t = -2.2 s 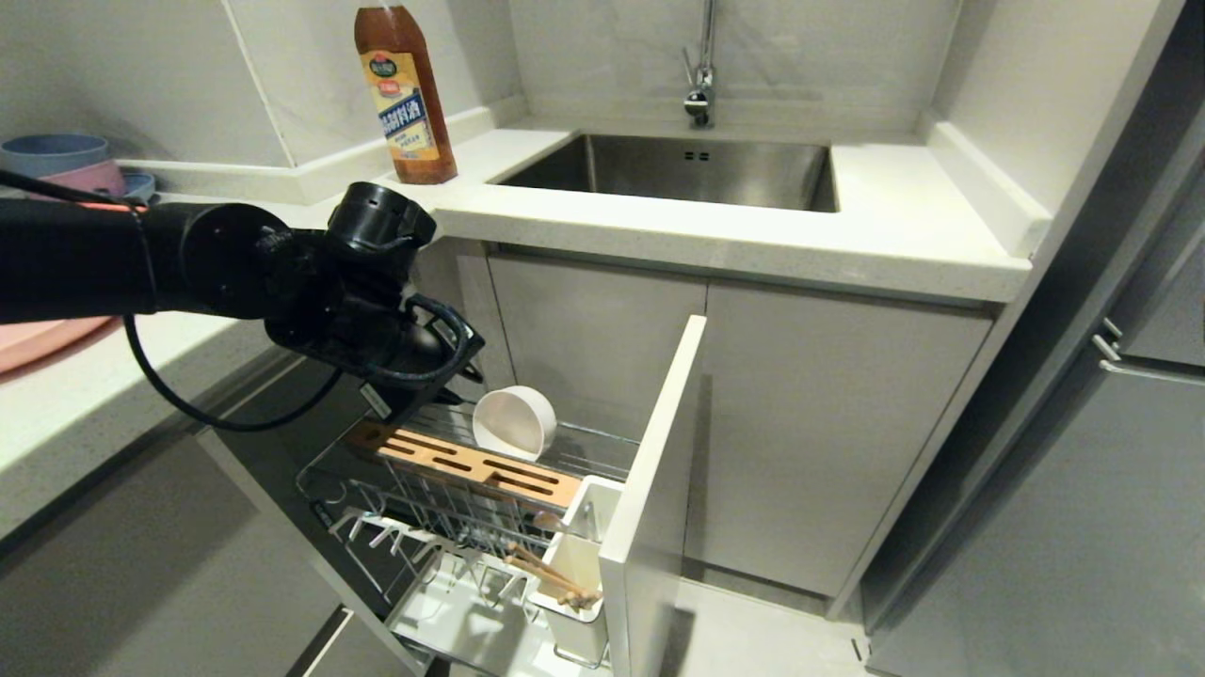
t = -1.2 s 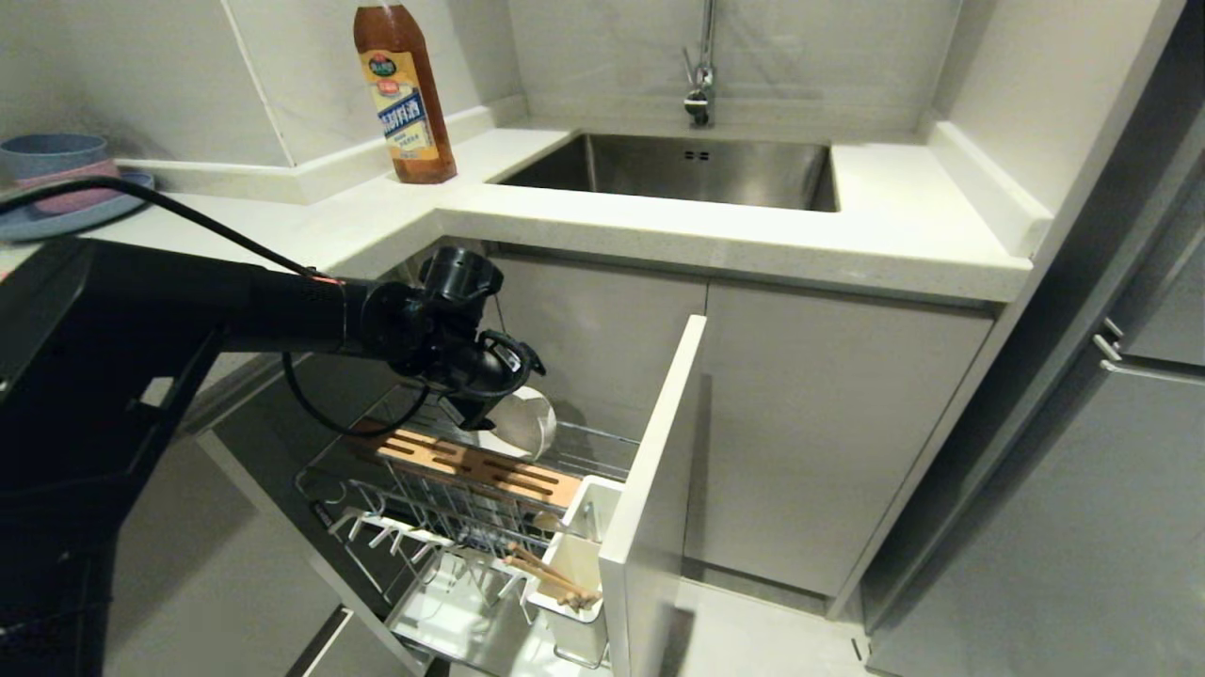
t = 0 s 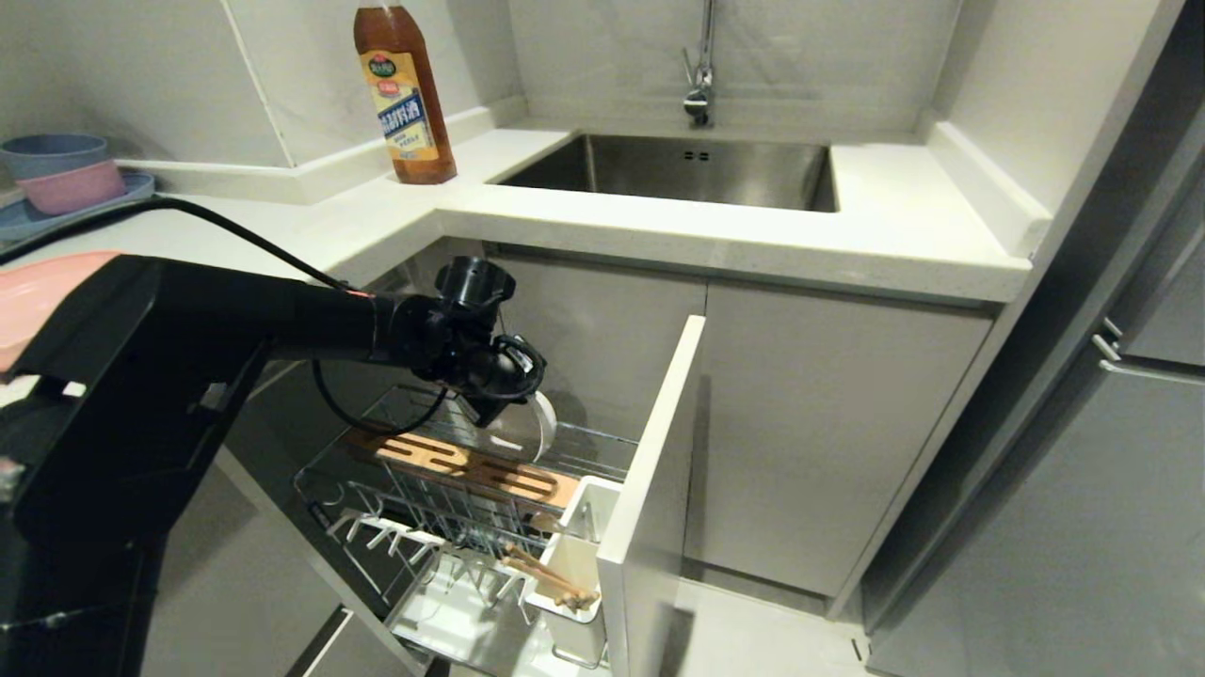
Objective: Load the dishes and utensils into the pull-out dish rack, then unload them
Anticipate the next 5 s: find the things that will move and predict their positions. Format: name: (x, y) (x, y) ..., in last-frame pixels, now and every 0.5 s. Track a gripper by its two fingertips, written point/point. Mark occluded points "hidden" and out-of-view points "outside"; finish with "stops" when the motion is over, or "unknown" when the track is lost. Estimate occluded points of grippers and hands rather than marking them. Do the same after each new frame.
white bowl: (514, 423) (492, 411) (455, 371) (387, 287) (319, 203) (32, 146) hidden hidden hidden (3, 303) (4, 307)
pull-out dish rack drawer: (522, 521) (501, 517) (491, 515) stops
wooden chopstick: (550, 575) (525, 567) (514, 562) stops
robot's left gripper: (516, 392)/(518, 390) (509, 383)/(512, 381) (516, 364)/(517, 364) (511, 324)/(512, 323) (411, 194)/(412, 192) (32, 66)/(33, 64) outside outside outside outside outside

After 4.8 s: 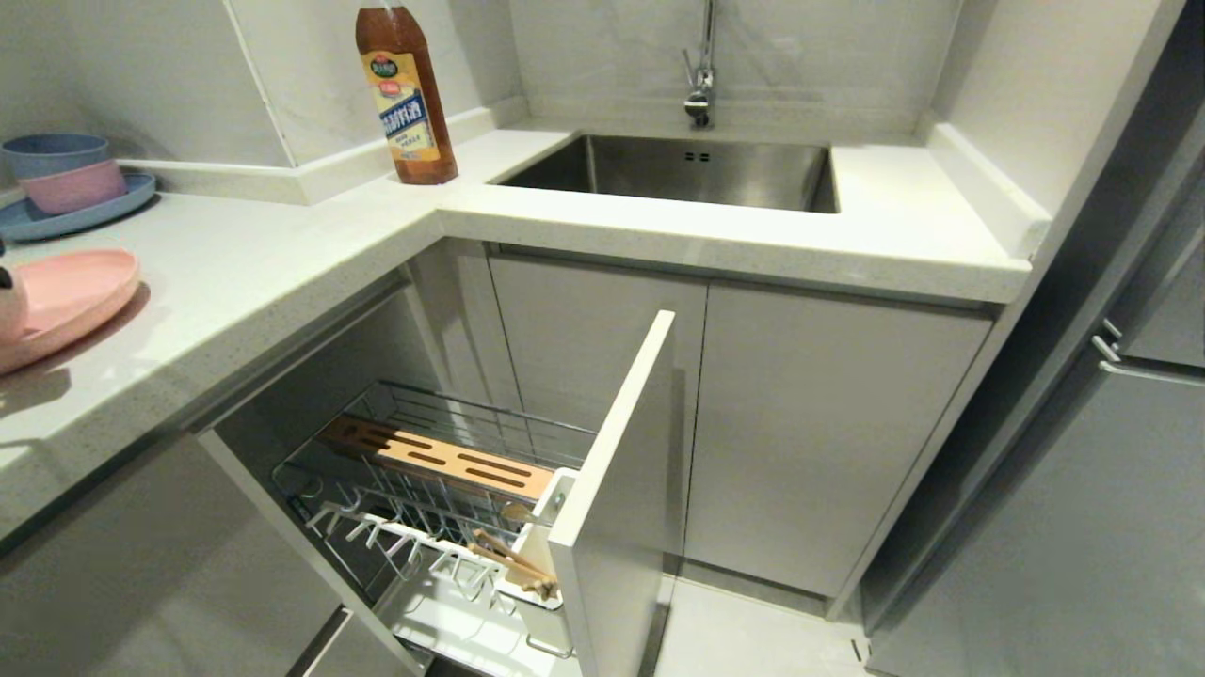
robot's left gripper: outside outside outside/(24, 265) outside outside outside (258, 453)/(260, 453) (404, 488)/(406, 488) (417, 512)/(469, 510) (418, 535)/(499, 534) (424, 544)/(515, 537)

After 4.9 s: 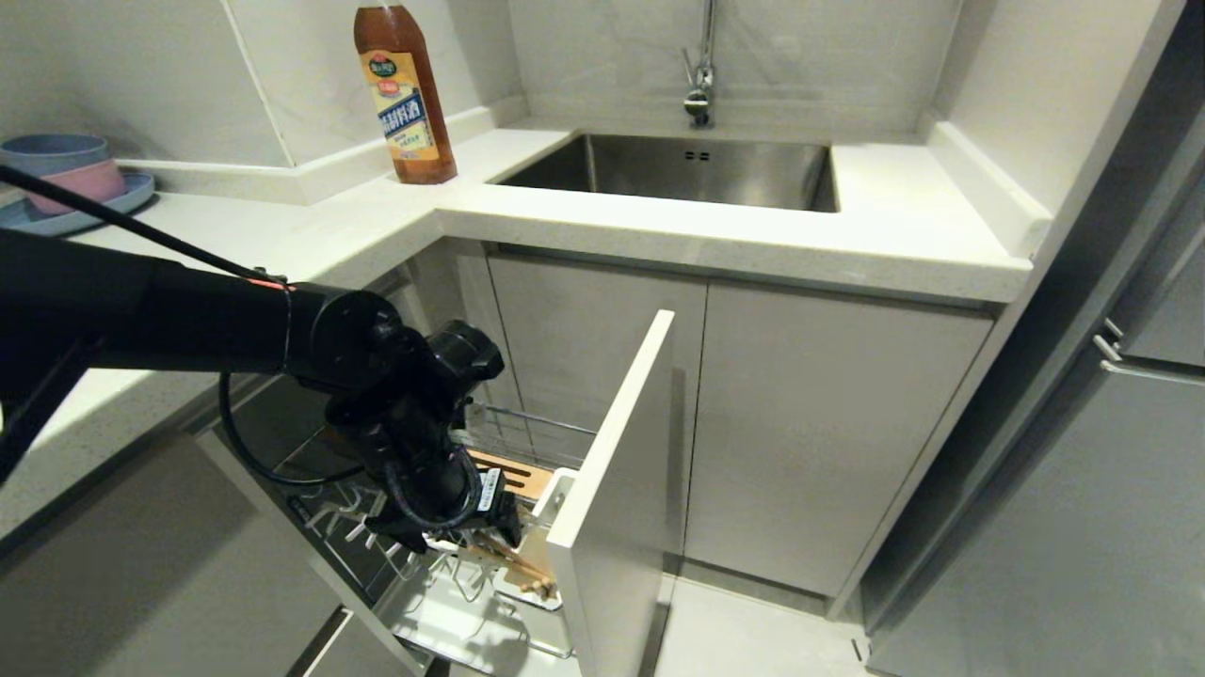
robot's left gripper: (422, 544)/(511, 539) (433, 546)/(526, 535) (434, 545)/(528, 537) (410, 559)/(506, 563) (434, 558)/(526, 560) (436, 559)/(528, 560) (406, 542)/(507, 539) (362, 528)/(471, 514) (386, 515)/(486, 492) (425, 543)/(523, 517) (433, 561)/(526, 527)

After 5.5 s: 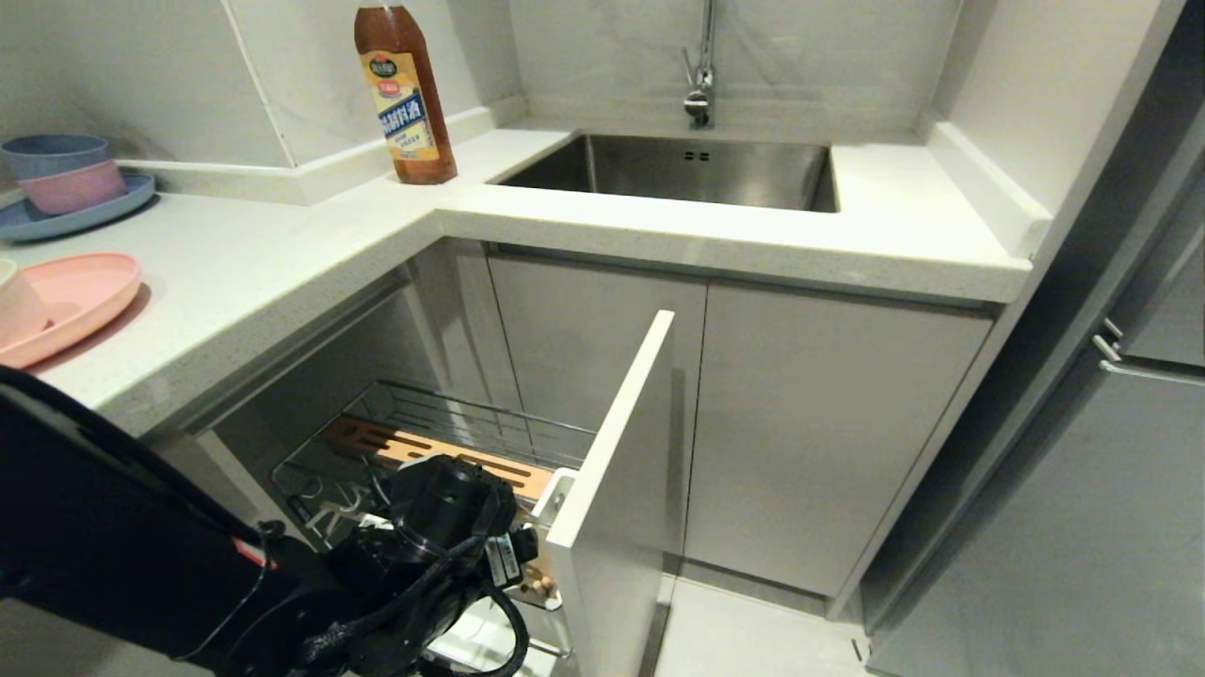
wooden chopstick: (514, 562) (514, 562) (514, 562) (516, 562) (517, 557) (514, 546) (502, 540) (478, 519) (451, 496) (377, 428) (244, 313)
robot's left gripper: (435, 566)/(528, 531) (440, 565)/(532, 531) (458, 563)/(526, 538) (493, 553)/(500, 551) (492, 541)/(499, 538) (474, 489)/(482, 487) (457, 486)/(464, 484) (441, 478)/(449, 475) (406, 454)/(414, 450) (300, 360)/(310, 356) (127, 244)/(138, 240)

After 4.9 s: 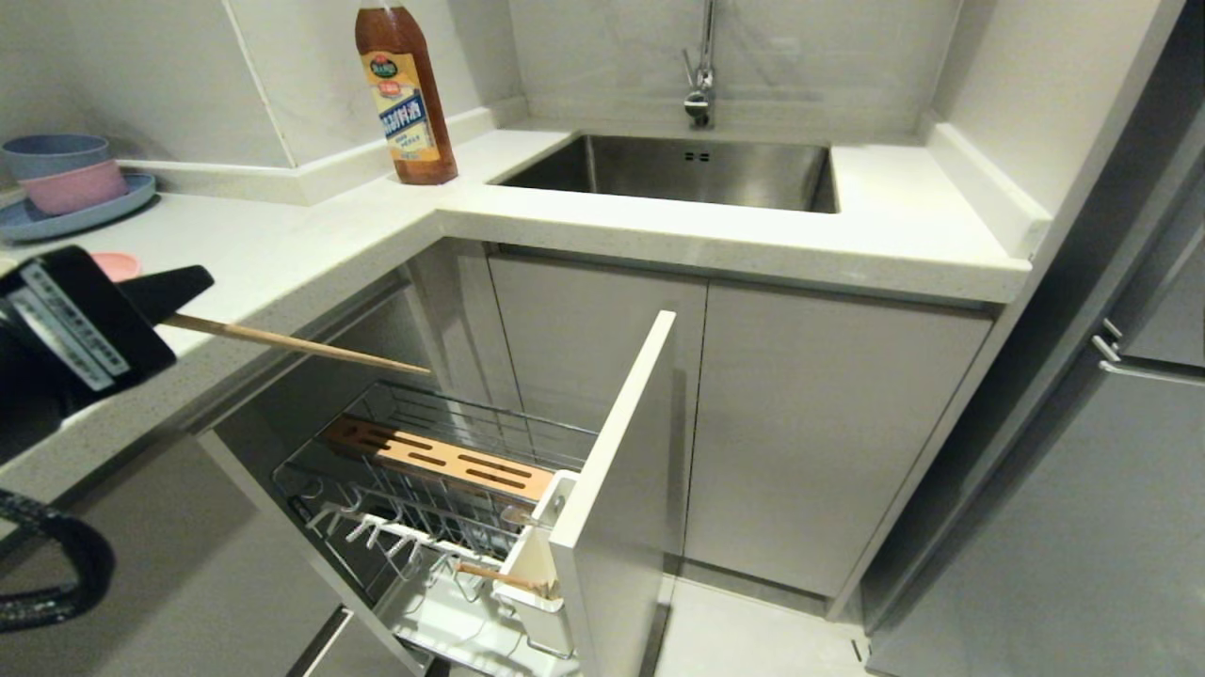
wooden chopstick: (282, 342) (140, 233) hidden hidden hidden hidden hidden hidden hidden hidden hidden
robot's left gripper: (178, 274)/(189, 270) outside outside outside outside outside/(13, 155) (29, 184)/(42, 186) (31, 194)/(44, 196) (42, 207)/(55, 208) (52, 217)/(66, 218) (46, 224)/(59, 225)

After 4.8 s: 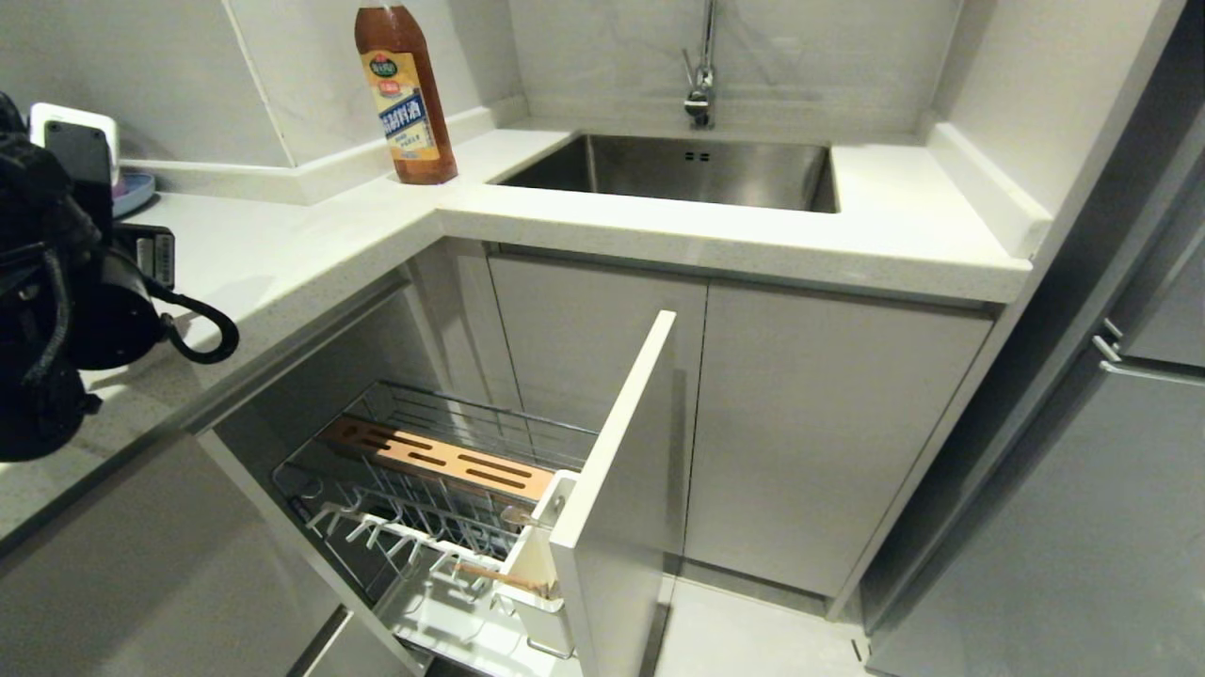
robot's left gripper: (49, 221)/(62, 223) (45, 227)/(59, 228) (15, 225)/(88, 232) outside/(87, 192) outside (26, 75)/(29, 74) (269, 373)/(271, 372) (371, 497)/(373, 497) (414, 553)/(440, 552) (417, 569)/(489, 561) (426, 585)/(512, 569)

